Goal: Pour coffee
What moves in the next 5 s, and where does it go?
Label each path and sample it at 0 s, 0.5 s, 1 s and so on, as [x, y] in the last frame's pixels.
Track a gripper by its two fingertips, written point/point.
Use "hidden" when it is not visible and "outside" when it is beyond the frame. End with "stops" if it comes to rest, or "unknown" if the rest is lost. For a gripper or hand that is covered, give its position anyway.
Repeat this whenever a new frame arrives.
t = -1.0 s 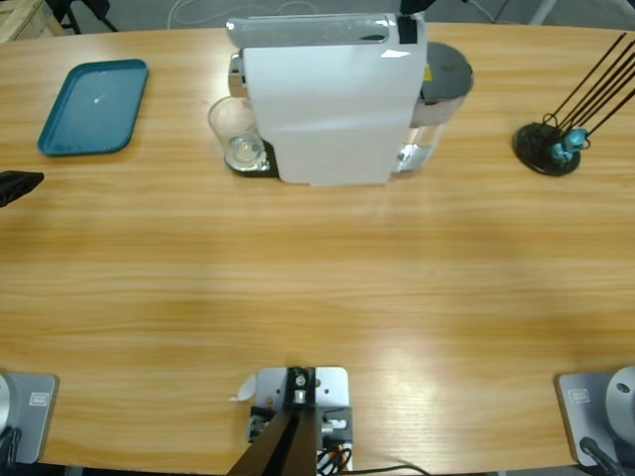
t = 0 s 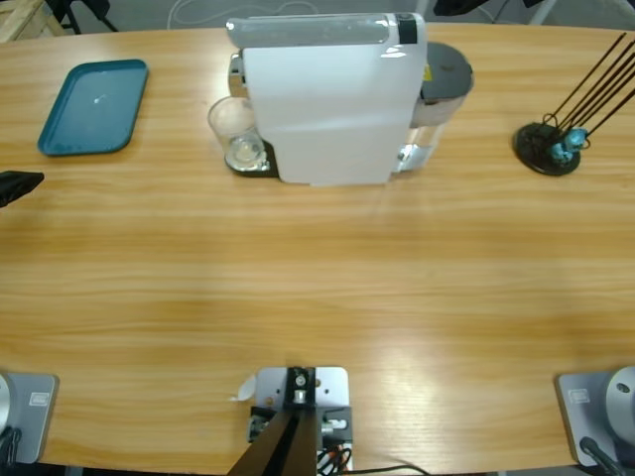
left gripper: [44, 176]/[0, 124] [45, 177]/[0, 125] [53, 170]/[0, 120] [71, 175]/[19, 125] [84, 183]/[35, 132] [88, 193]/[47, 141] [88, 192]/[46, 139] [89, 191]/[46, 137] [91, 193]/[50, 139] [97, 197]/[56, 143] [99, 198]/[59, 144]
right gripper: [434, 12]/[438, 7] [429, 75]/[436, 66] [495, 165]/[544, 115] [511, 198]/[557, 147] [519, 218]/[564, 166] [518, 218]/[562, 167] [515, 219]/[559, 168] stops

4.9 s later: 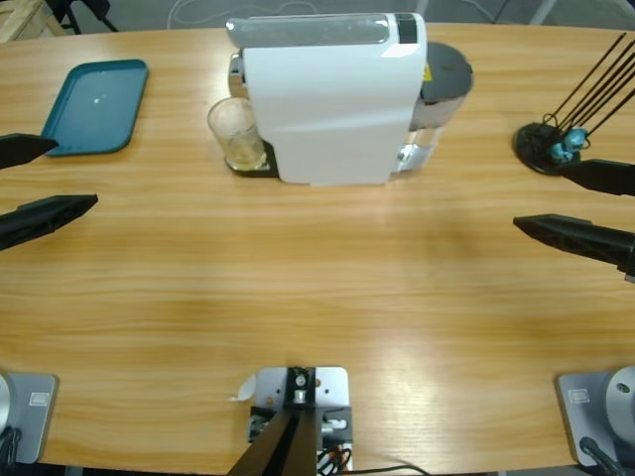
clear glass cup: [238, 134] [238, 134] [238, 134] [238, 134] [238, 134] [239, 137] [240, 139] [194, 125] [80, 85] [57, 101] [64, 115]
left gripper: [98, 197]/[59, 144] [101, 200]/[61, 145] [116, 192]/[76, 139] [184, 153]/[139, 111] [234, 140]/[191, 106] [246, 144]/[210, 113] [258, 149]/[230, 120] [223, 132]/[194, 110] [117, 83]/[75, 73] [90, 93]/[55, 86] [91, 106]/[62, 98]
right gripper: [513, 220]/[557, 170] [513, 219]/[556, 170] [513, 219]/[555, 170] [512, 220]/[554, 171] [510, 222]/[553, 172] [506, 224]/[547, 174] [502, 227]/[542, 176] [499, 228]/[538, 178] [498, 228]/[538, 178] stops

